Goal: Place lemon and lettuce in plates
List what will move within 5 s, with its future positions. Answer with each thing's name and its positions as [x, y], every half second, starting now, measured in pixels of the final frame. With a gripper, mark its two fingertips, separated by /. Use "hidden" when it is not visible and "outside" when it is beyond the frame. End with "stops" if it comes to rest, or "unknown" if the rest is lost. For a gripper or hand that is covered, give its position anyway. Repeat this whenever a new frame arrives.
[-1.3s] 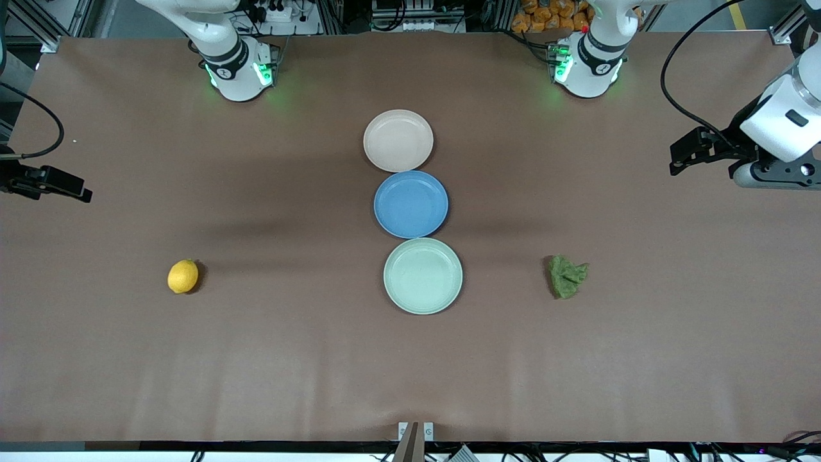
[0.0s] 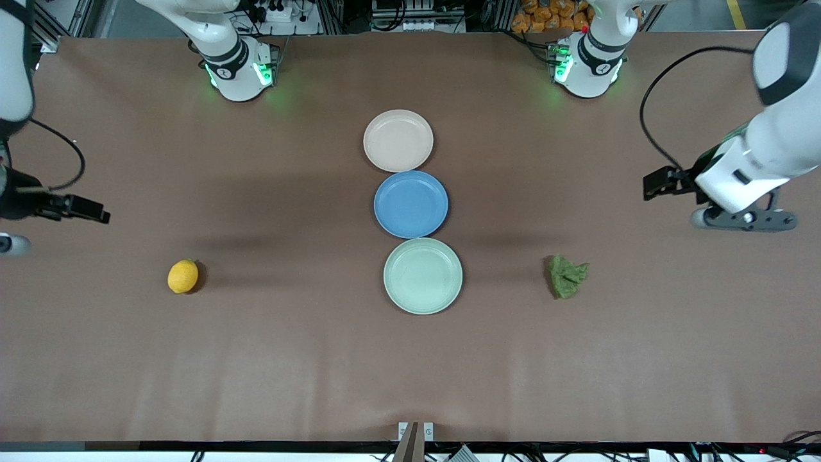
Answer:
yellow lemon: [183, 276] [183, 276] [183, 276] [183, 276] [183, 276] [181, 274] [181, 262] [220, 230] [313, 197] hidden hidden
robot's left gripper: [645, 198]/[694, 200] [590, 227]/[631, 230] [557, 249]/[594, 249] [554, 275]/[589, 271] [549, 279]/[583, 275] [547, 279]/[580, 274] [549, 278]/[559, 275] [539, 282]/[541, 281] [497, 276]/[498, 275] [452, 252]/[453, 252] [433, 253]/[434, 253]
robot's right gripper: [64, 216]/[107, 219] [105, 253]/[143, 256] [141, 280]/[175, 283] [162, 281]/[194, 284] [171, 280]/[195, 282] [174, 282]/[197, 285] [170, 266]/[195, 268] [202, 238]/[228, 237] [300, 202]/[326, 196] [357, 156]/[381, 148] [381, 123]/[402, 115]

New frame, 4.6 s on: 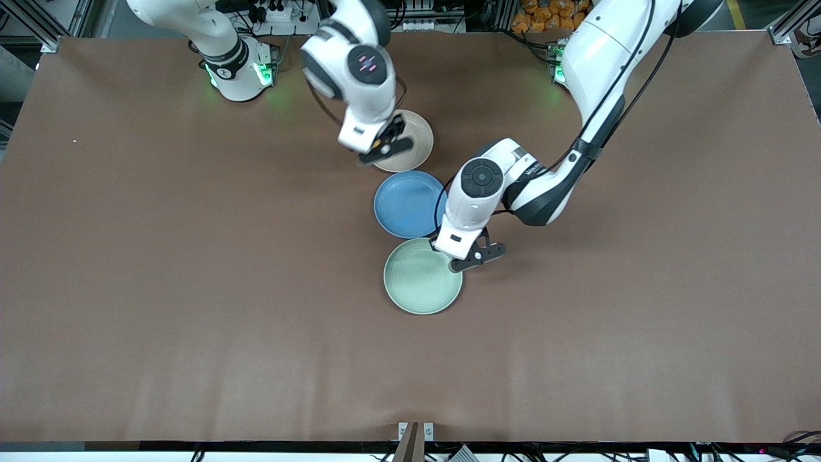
yellow lemon: hidden hidden [399, 135] [398, 143] [399, 154] hidden hidden [390, 158] stops
robot's left gripper: [449, 251]/[450, 250] [430, 254]/[431, 254] [414, 266]/[418, 265] [416, 278]/[440, 272] [455, 292]/[488, 282] [507, 297]/[542, 287] [550, 288]/[589, 281] [569, 244]/[610, 238] [612, 216]/[659, 216] [642, 179]/[693, 178] [651, 175]/[704, 176]
robot's right gripper: [363, 148]/[387, 141] [382, 124]/[403, 116] [386, 137]/[406, 130] [384, 141]/[405, 135] [380, 146]/[409, 137] [372, 161]/[404, 154] [337, 193]/[371, 192] [269, 234]/[306, 239] [179, 265]/[217, 271] [103, 278]/[145, 282] [62, 258]/[110, 263]

